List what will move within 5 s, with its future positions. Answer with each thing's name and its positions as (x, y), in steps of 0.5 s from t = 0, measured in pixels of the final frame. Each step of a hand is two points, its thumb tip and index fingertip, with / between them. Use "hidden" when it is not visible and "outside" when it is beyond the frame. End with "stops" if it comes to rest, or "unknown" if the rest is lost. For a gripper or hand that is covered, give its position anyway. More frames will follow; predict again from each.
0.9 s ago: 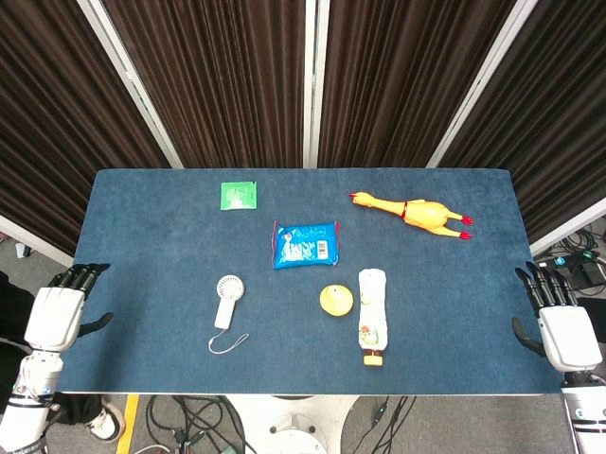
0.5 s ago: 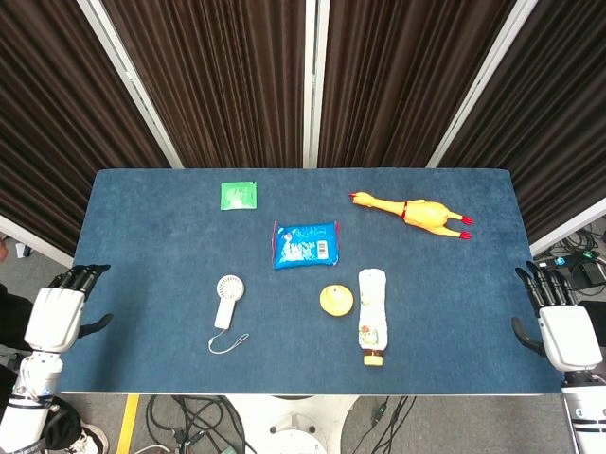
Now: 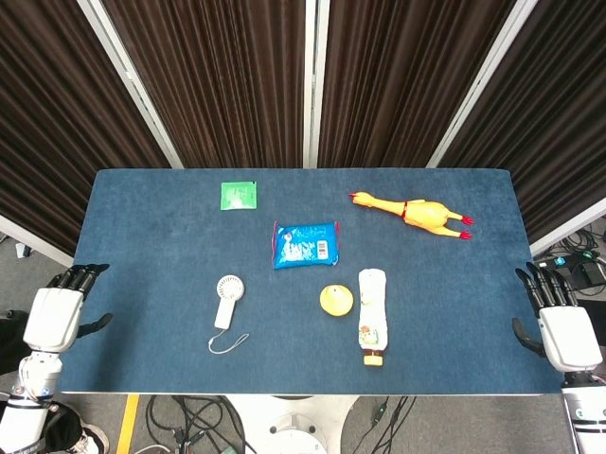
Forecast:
left robot hand: (110, 315)/(108, 266) (117, 320)/(117, 269) (141, 316)/(151, 278) (177, 330)/(192, 297) (201, 336)/(219, 306) (202, 334)/(223, 302) (203, 333)/(224, 301) (204, 334)/(225, 302) (204, 335)/(225, 302) (203, 334)/(223, 302) (201, 320)/(220, 288)

